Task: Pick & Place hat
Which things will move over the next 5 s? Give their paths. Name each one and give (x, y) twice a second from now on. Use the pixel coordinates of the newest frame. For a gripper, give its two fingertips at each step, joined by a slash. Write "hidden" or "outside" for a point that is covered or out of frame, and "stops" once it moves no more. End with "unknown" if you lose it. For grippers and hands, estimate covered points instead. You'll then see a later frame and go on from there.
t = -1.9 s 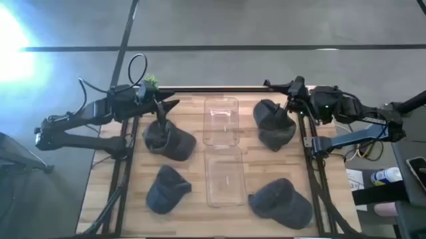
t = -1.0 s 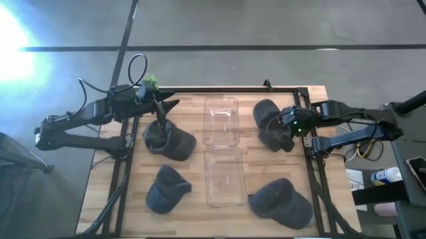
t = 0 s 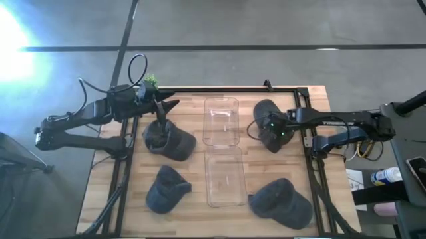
black cap: (274, 124) (274, 124) (275, 124) (275, 124) (276, 119) (274, 104) (256, 104) (238, 113) (230, 114) (227, 119) (224, 124)
robot's right gripper: (267, 142)/(274, 132) (265, 143)/(270, 133) (266, 145)/(271, 136) (267, 138)/(267, 138) (273, 119)/(273, 119) (271, 103)/(271, 103) (252, 96)/(252, 96) (234, 108)/(234, 108) (226, 106)/(226, 106) (222, 109)/(222, 104) (221, 111)/(223, 102)

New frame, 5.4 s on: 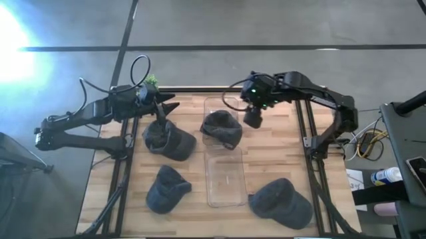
dark gray cap: (169, 140) (169, 140) (169, 140) (169, 140) (169, 140) (169, 140) (169, 140) (171, 139) (180, 133) (177, 120) (181, 104)
robot's left gripper: (175, 95)/(180, 102) (176, 104)/(180, 111) (172, 120)/(177, 126) (165, 127)/(171, 132) (167, 134)/(173, 139) (164, 136)/(171, 141) (166, 140)/(173, 144) (172, 141)/(176, 143) (180, 136)/(180, 136) (173, 118)/(173, 118) (178, 109)/(178, 109)
robot's right gripper: (247, 111)/(250, 103) (266, 118)/(266, 118) (270, 119)/(270, 119) stops

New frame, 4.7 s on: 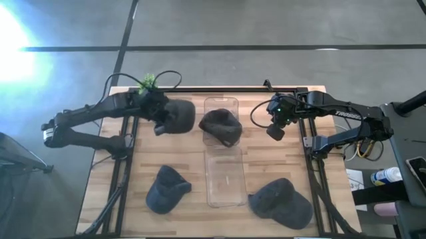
dark gray cap: (176, 116) (183, 98) (202, 100) (214, 105) (218, 106) (220, 114) (218, 124) stops
robot's left gripper: (174, 118)/(174, 118) (181, 100)/(181, 100) (199, 101)/(199, 101) (210, 108)/(210, 108) (215, 105)/(215, 105) (215, 118)/(215, 118) (214, 128)/(214, 128) (217, 121)/(218, 123) (214, 119)/(216, 125) (214, 113)/(216, 120) (203, 117)/(204, 125)

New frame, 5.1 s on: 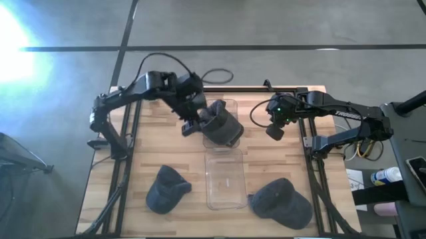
robot's left gripper: (200, 122)/(202, 130) (176, 140)/(179, 149) (172, 152)/(176, 158) (168, 177)/(171, 185) (174, 179)/(174, 188) (179, 186)/(180, 194) (175, 185)/(176, 193) (175, 187)/(176, 194) (174, 191)/(175, 195) (175, 193)/(175, 193) (178, 188)/(178, 188)

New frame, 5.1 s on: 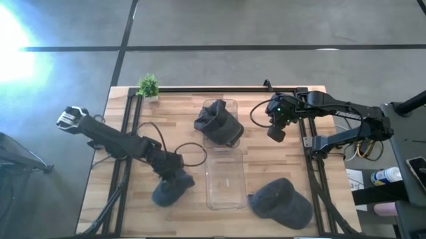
folded blue cap: (172, 186) (177, 172) (187, 161) (214, 160) (225, 163) (227, 170) (228, 176) (226, 171) (227, 175) (227, 178) (228, 179)
robot's left gripper: (176, 184)/(176, 184) (176, 164)/(176, 164) (183, 156)/(183, 156) (212, 156)/(212, 156) (226, 161)/(226, 161) (231, 173)/(231, 173) (226, 172)/(226, 172) (222, 169)/(222, 169) (223, 166)/(223, 168) (218, 164)/(216, 167) (189, 137)/(189, 137)
robot's right gripper: (270, 122)/(270, 122) (270, 122)/(270, 122) (270, 122)/(270, 122) (270, 122)/(270, 122) (270, 122)/(270, 122) (271, 122)/(271, 122) (271, 122)/(271, 122) (272, 122)/(272, 121) (272, 122)/(272, 122) (274, 123)/(275, 123) (274, 137)/(274, 136)

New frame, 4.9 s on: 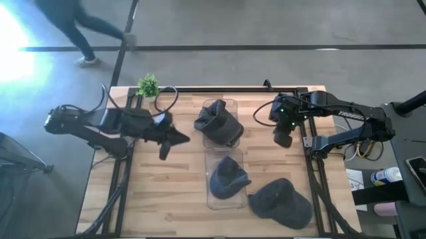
navy blue cap: (282, 203) (282, 203) (282, 203) (282, 203) (282, 203) (282, 204) (281, 205) (280, 206) (279, 203) (277, 188) (277, 169)
robot's left gripper: (191, 141)/(191, 141) (180, 130)/(180, 131) (179, 127)/(180, 128) (179, 123)/(179, 124) stops
robot's right gripper: (274, 133)/(274, 133) (279, 157)/(279, 155) (287, 178)/(286, 170) (282, 186)/(281, 178) (279, 188)/(278, 181) (281, 185)/(280, 176) (283, 192)/(283, 184) (281, 188)/(281, 186) (279, 184)/(279, 184) (281, 175)/(281, 175) (288, 153)/(288, 153)

